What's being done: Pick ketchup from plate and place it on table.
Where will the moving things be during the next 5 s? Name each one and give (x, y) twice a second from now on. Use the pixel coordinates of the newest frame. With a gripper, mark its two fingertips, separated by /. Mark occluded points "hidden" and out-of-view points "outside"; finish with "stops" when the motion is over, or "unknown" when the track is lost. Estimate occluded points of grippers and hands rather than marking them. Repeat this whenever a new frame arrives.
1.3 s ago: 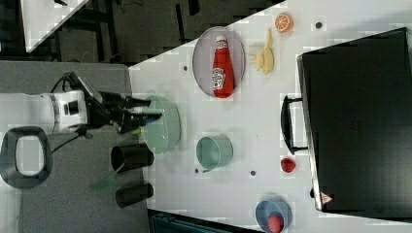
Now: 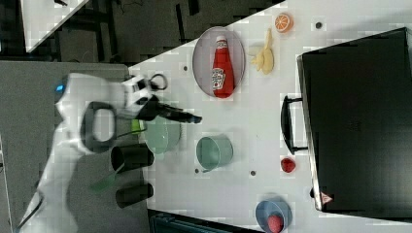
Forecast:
red ketchup bottle: (223, 70) (223, 70) (223, 70) (222, 69) (220, 67) (220, 67) (220, 66) (204, 72) (187, 79) (193, 91) (223, 110)
black robot gripper: (202, 119)/(194, 119) (212, 107)/(204, 105) (219, 89)/(212, 88) (228, 78)/(219, 77) (237, 79)/(228, 78) (236, 79)/(228, 78) (233, 79)/(226, 77) (217, 89)/(210, 88) (199, 100)/(192, 99) (206, 114)/(198, 113) (233, 131)/(225, 129)

